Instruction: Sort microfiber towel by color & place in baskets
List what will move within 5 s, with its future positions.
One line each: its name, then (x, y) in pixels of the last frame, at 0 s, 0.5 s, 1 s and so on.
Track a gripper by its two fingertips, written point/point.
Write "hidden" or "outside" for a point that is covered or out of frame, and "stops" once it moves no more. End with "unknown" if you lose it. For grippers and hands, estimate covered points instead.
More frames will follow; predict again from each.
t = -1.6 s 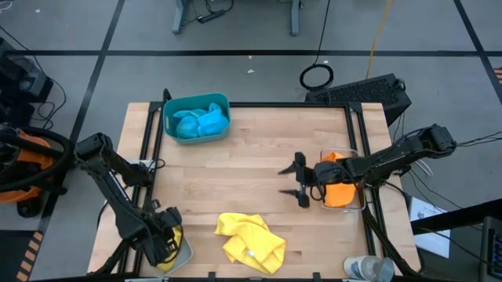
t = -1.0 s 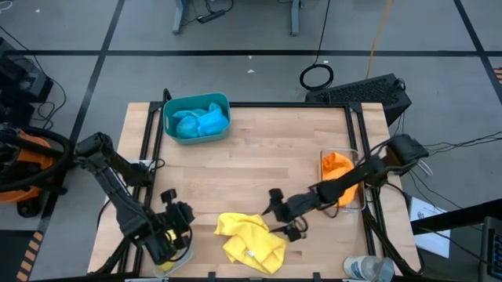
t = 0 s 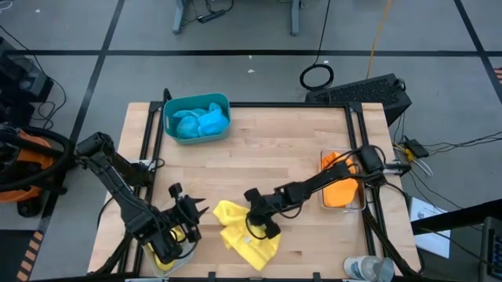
yellow microfiber towel: (248, 234) (240, 207) (236, 186) (241, 190) (245, 195) (247, 198) (245, 201) (242, 207) (251, 194) (254, 186) (250, 183)
robot's left gripper: (206, 199)/(209, 206) (219, 194)/(222, 201) (233, 183)/(241, 202) (242, 177)/(247, 191) (244, 199)/(245, 200) (243, 200)/(243, 200) (248, 205)/(248, 205) (248, 205)/(248, 207) (243, 208)/(243, 220) (236, 203)/(239, 216) (239, 183)/(244, 195)
robot's right gripper: (249, 221)/(248, 221) (244, 192)/(244, 191) (246, 186)/(246, 185) (247, 187)/(247, 184) (256, 193)/(255, 183) (268, 204)/(268, 192) (253, 202)/(253, 188) (249, 202)/(249, 199) (255, 190)/(255, 190) (269, 167)/(269, 167) (261, 172)/(261, 172)

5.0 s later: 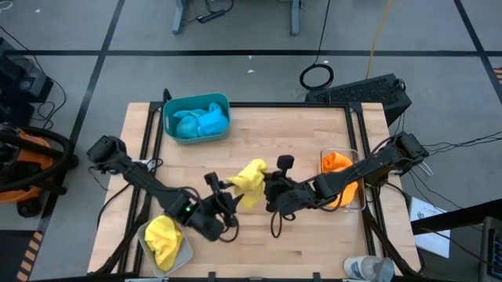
yellow microfiber towel: (250, 183) (248, 179) (246, 175) (246, 179) (249, 182) (251, 183) (248, 184) (249, 190) (252, 198) (249, 201) (249, 204)
robot's left gripper: (239, 183)/(244, 195) (246, 189)/(251, 202) (246, 170)/(257, 188) (251, 180)/(252, 184) (249, 182)/(250, 183) (253, 182)/(253, 183) (255, 188)/(256, 189) (247, 190)/(250, 198) (246, 213)/(247, 228) (254, 199)/(255, 214) (253, 195)/(253, 201)
robot's right gripper: (261, 172)/(261, 172) (257, 173)/(258, 173) (255, 170)/(256, 170) (253, 180)/(253, 180) (262, 194)/(263, 183) (252, 194)/(256, 173) (249, 186)/(251, 173) (255, 182)/(255, 180) (256, 196)/(255, 195) (255, 201)/(255, 199) (256, 204)/(255, 201)

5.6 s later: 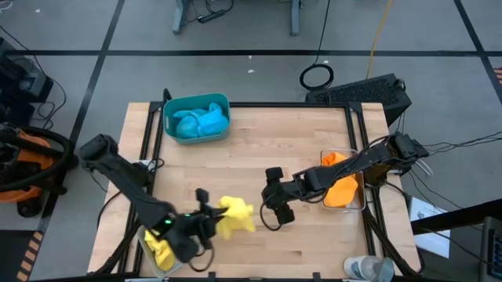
yellow microfiber towel: (235, 217) (185, 248) (167, 251) (164, 252) (168, 252) (170, 249) (171, 247) (173, 248) (173, 248) (172, 247) (171, 243)
robot's left gripper: (231, 210)/(231, 211) (185, 235)/(185, 236) (161, 241)/(161, 242) (155, 243)/(155, 244) (168, 235)/(168, 236) (168, 236)/(168, 236) (168, 233)/(171, 240) (166, 237)/(169, 245) (160, 234)/(164, 241) (162, 235)/(166, 243) (167, 242)/(167, 242)

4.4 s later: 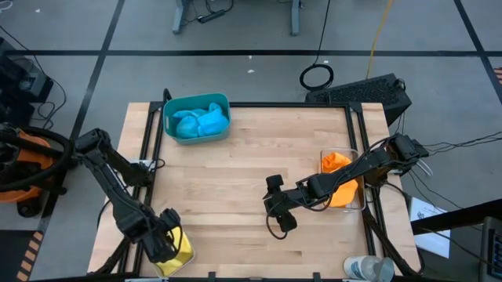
robot's left gripper: (161, 236)/(165, 244) (164, 241)/(165, 243) (172, 241)/(172, 241) (173, 239)/(173, 239) (205, 214)/(205, 215) (242, 201)/(242, 201) (247, 190)/(247, 191) (230, 184)/(230, 185) (216, 180)/(216, 180) (208, 177)/(208, 177) (206, 177)/(206, 177)
robot's right gripper: (268, 215)/(263, 199) (268, 214)/(263, 199) (267, 215)/(263, 199) (267, 210)/(263, 197) (272, 206)/(271, 203) (292, 189)/(292, 189) (299, 188)/(299, 188) (301, 189)/(301, 189) (307, 187)/(307, 187) (307, 185)/(307, 185) (311, 177)/(311, 177)

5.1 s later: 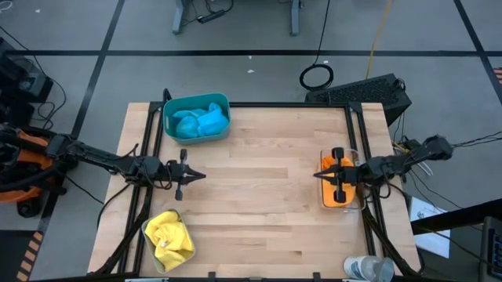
robot's left gripper: (206, 177)/(206, 177) (206, 174)/(206, 174) (206, 174)/(206, 174) (206, 173)/(206, 173) (203, 171)/(203, 171) (198, 170)/(198, 171) stops

